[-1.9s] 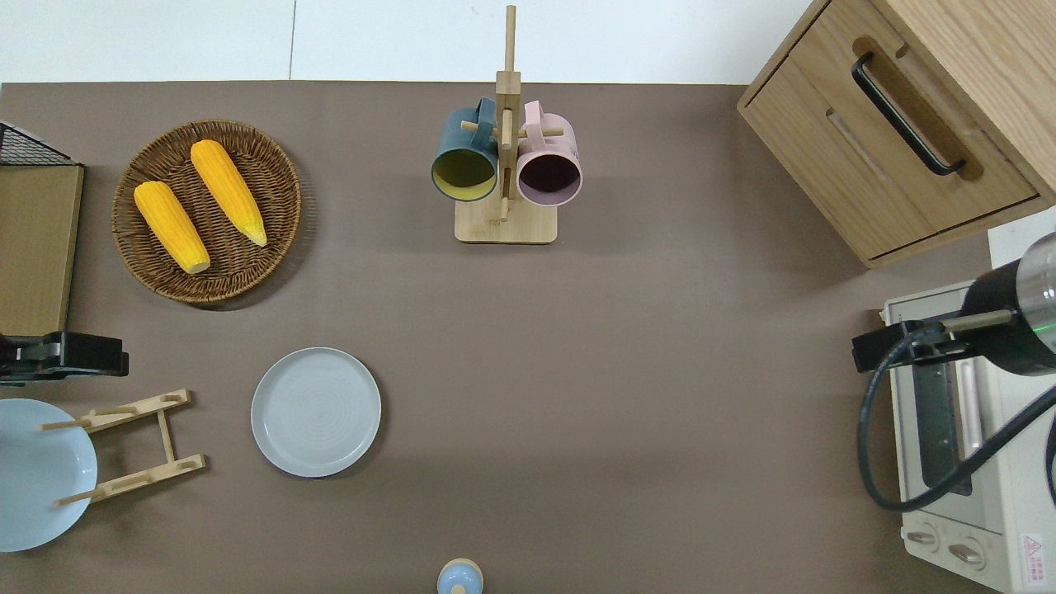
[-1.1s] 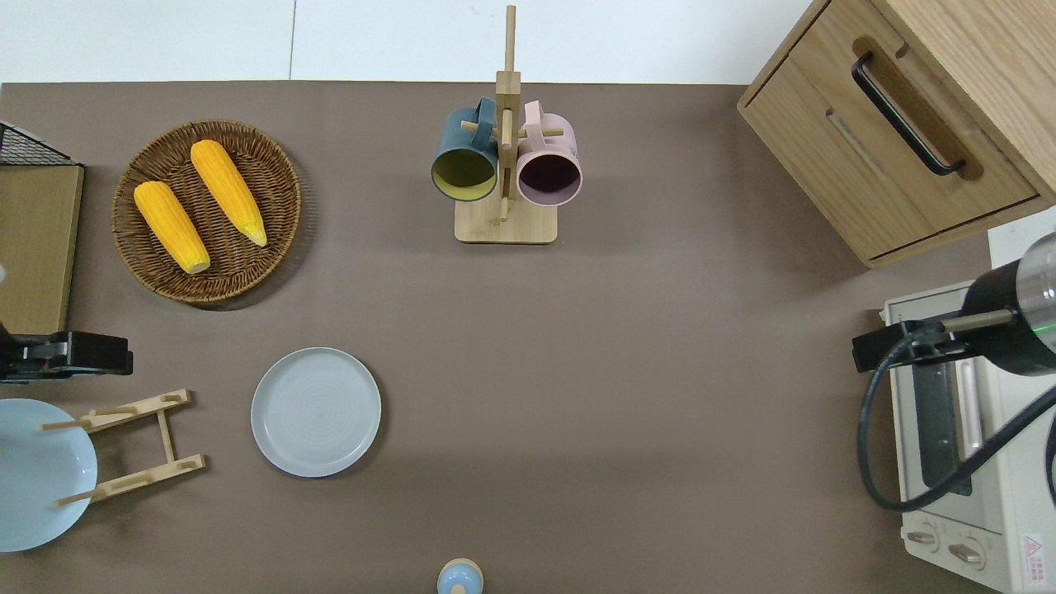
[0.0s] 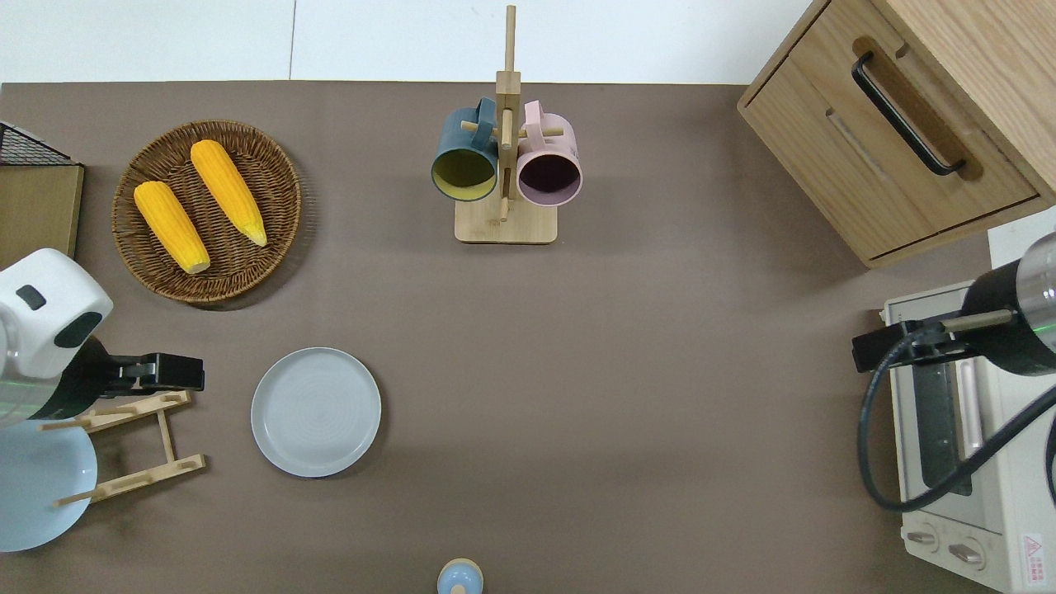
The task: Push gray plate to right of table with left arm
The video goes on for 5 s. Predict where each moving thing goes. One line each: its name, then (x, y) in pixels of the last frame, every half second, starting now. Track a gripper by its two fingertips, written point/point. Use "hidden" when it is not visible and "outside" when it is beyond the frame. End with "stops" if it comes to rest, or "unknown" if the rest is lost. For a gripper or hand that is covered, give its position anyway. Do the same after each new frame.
robot's left gripper: (195, 382)/(112, 390) (223, 399)/(145, 407) (248, 406)/(175, 413) (255, 407)/(185, 413) (268, 410)/(202, 417) (281, 418)/(220, 425) (288, 423)/(229, 428) (290, 423)/(232, 429) (283, 423)/(247, 427) (267, 423)/(263, 424) (267, 422)/(266, 423)

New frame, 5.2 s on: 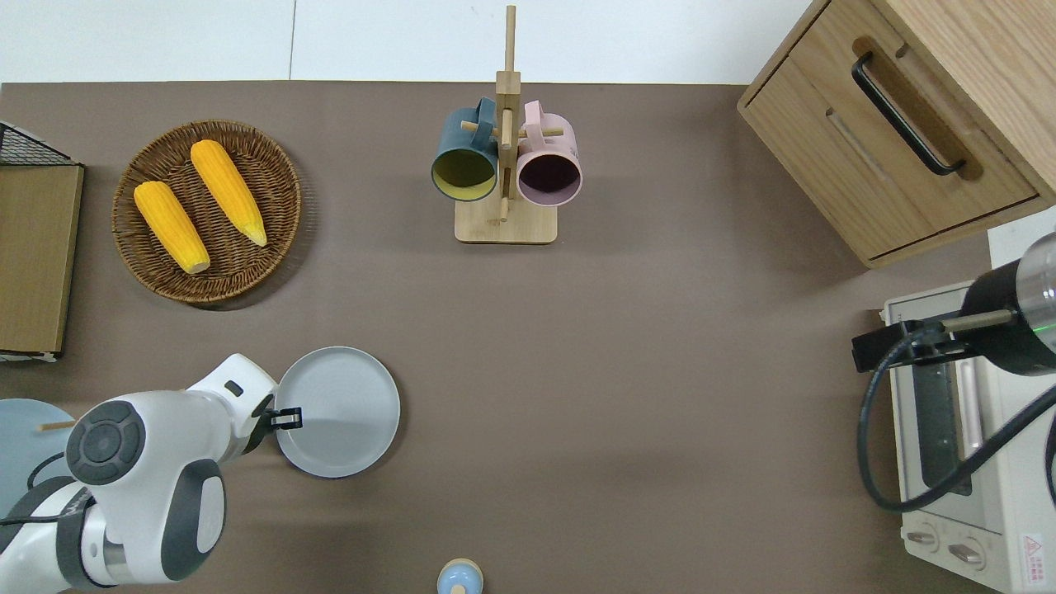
gray plate: (337, 411) (371, 412) (403, 411) (441, 408) (501, 401) (536, 400) (601, 409) (652, 416) (676, 412) stops
robot's left gripper: (278, 422)/(277, 422) (314, 422)/(313, 423) (353, 422)/(352, 422) (392, 414)/(391, 414) (446, 411)/(445, 411) (491, 414)/(490, 414) (544, 422)/(543, 423) (593, 430)/(592, 431) (616, 427)/(615, 427) (621, 425)/(616, 426) (645, 412)/(593, 425)

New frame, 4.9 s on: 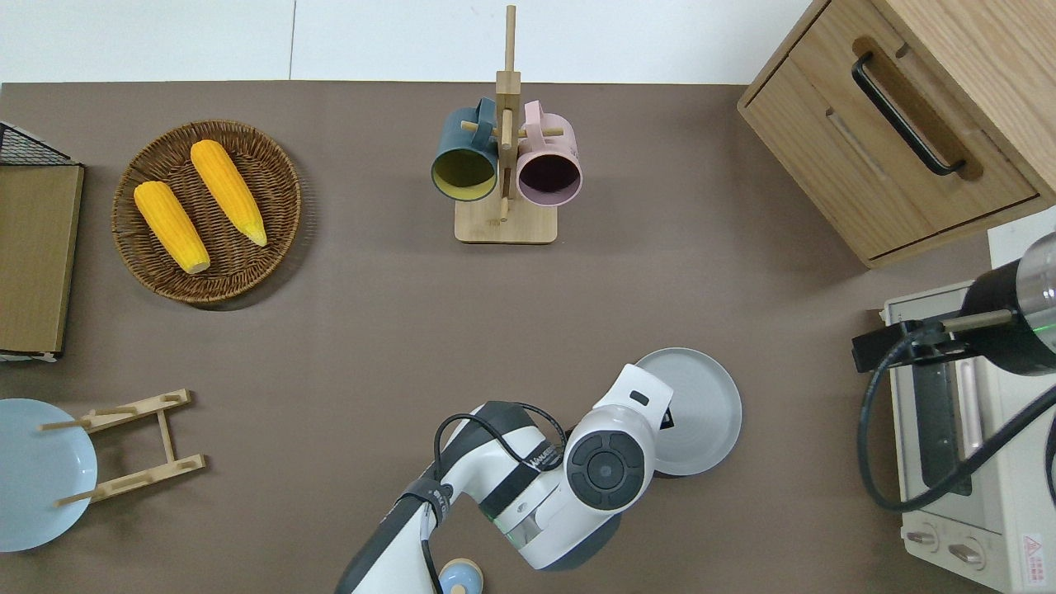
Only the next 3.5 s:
robot's left gripper: (642, 413)/(595, 426) (645, 409)/(589, 424) (617, 398)/(560, 413) (565, 382)/(505, 394) (475, 373)/(408, 379) (374, 372)/(302, 374) (240, 379)/(162, 377) (142, 368)/(50, 362)

